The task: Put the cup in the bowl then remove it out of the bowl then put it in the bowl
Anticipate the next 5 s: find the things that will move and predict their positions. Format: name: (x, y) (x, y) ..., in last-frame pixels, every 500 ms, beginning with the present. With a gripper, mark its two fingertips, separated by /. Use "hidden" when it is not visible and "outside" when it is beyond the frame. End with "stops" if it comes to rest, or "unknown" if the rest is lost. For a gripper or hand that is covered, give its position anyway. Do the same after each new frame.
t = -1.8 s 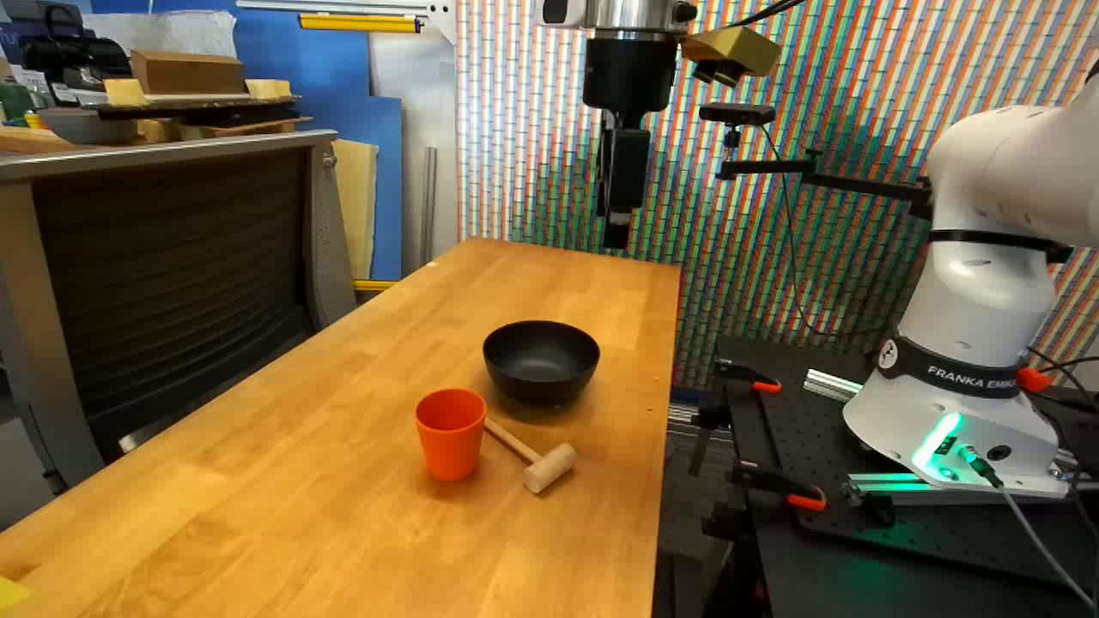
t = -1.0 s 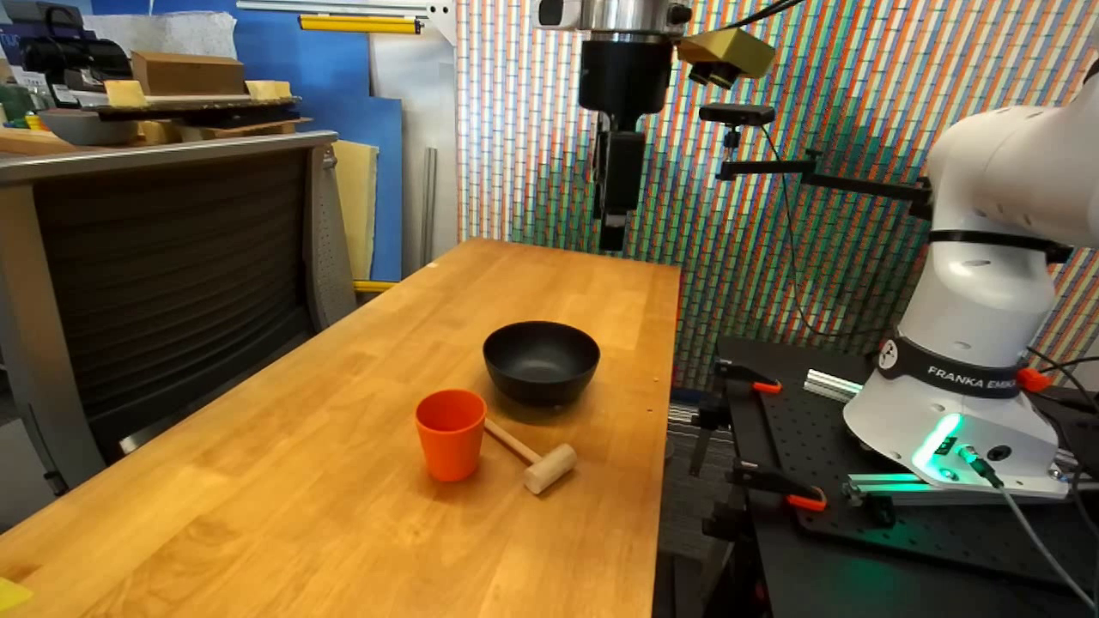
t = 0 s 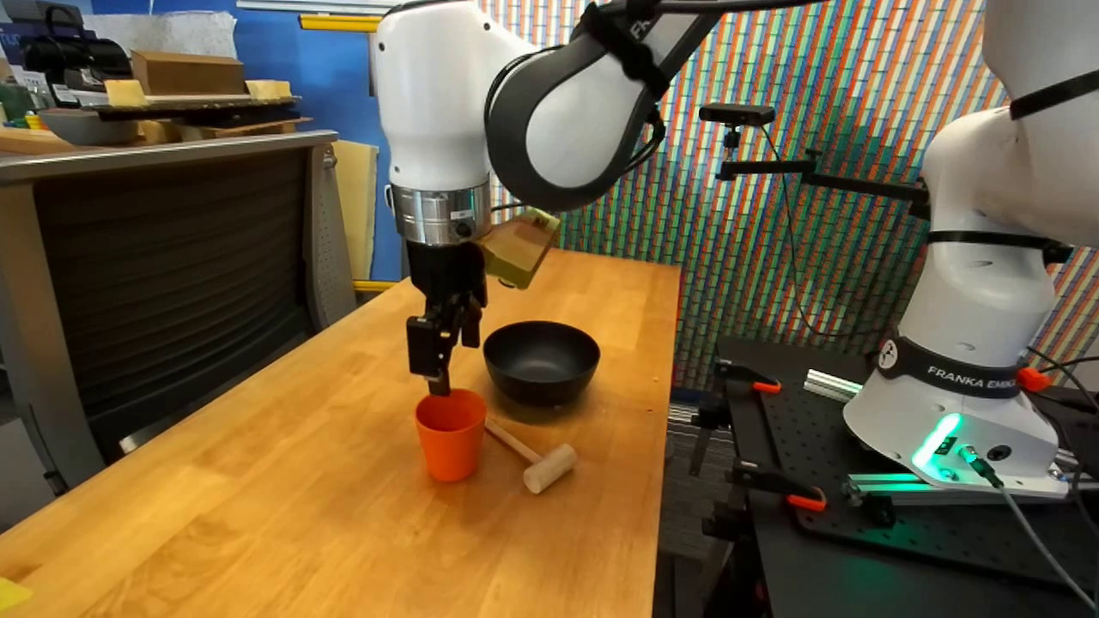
orange plastic cup: (450, 434) (450, 434) (438, 426) (477, 353) (515, 299) (539, 349) (523, 365) (498, 372) stops
black bowl: (541, 362) (541, 362) (541, 362) (541, 362) (541, 362) (541, 363) (535, 367) (518, 376) stops
gripper: (469, 346)/(441, 391) (468, 407)/(450, 435) (448, 409)/(446, 411) (450, 290)/(448, 292) (542, 280)/(540, 282) (562, 340)/(560, 342) (541, 353)/(539, 354) (522, 376)/(504, 385) (521, 366)/(487, 394) (496, 324)/(466, 359) (492, 298)/(462, 333)

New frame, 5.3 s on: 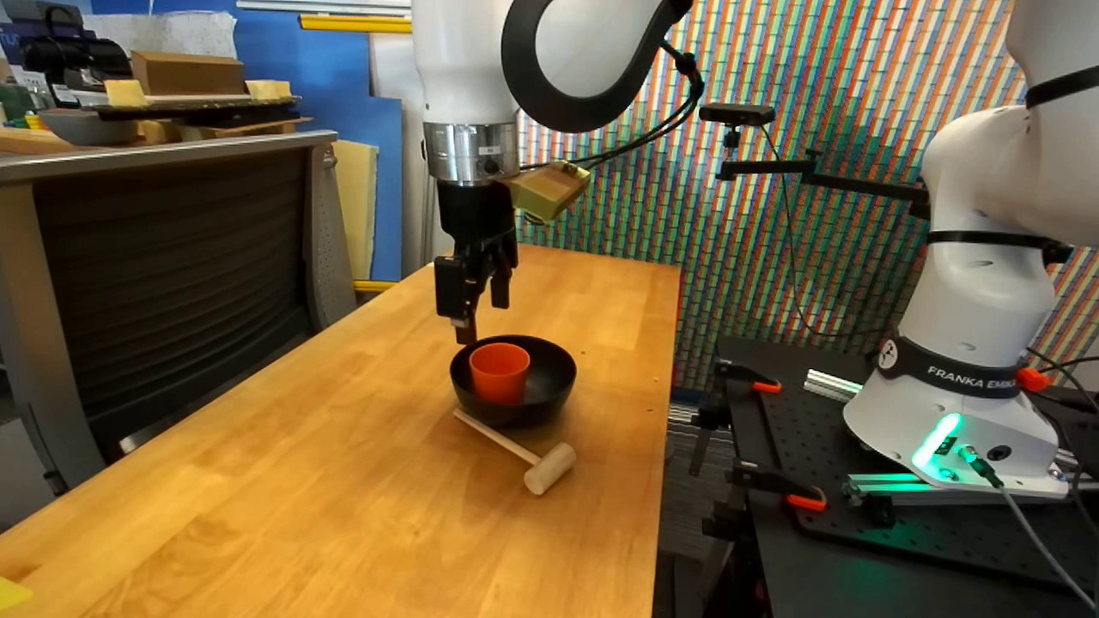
orange plastic cup: (500, 378) (503, 379) (505, 379) (499, 368) (477, 343) (437, 354) (442, 455) (443, 484) stops
gripper: (498, 307)/(468, 342) (517, 338)/(489, 377) (519, 365)/(502, 396) (507, 379)/(504, 385) (471, 340)/(469, 343) (424, 353)/(423, 356) (436, 478)/(436, 482) (432, 499)/(432, 512) (415, 461)/(410, 520) (418, 450)/(411, 530) (431, 486)/(427, 543)

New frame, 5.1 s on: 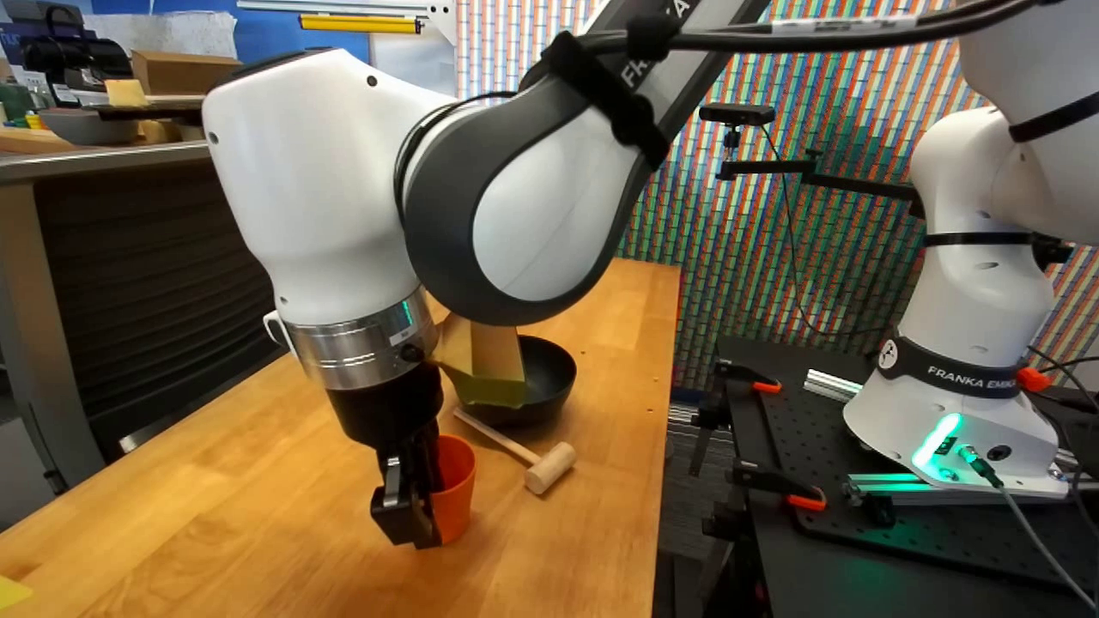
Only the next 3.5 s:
orange plastic cup: (438, 489) (432, 482) (416, 366) (464, 307) (495, 337) (507, 364) (499, 374) (496, 376)
gripper: (432, 490)/(428, 542) (429, 504)/(429, 510) (408, 383)/(406, 386) (452, 308)/(450, 311) (504, 361)/(503, 364) (495, 373)/(493, 375) (489, 374)/(475, 396) (452, 302)/(427, 341)

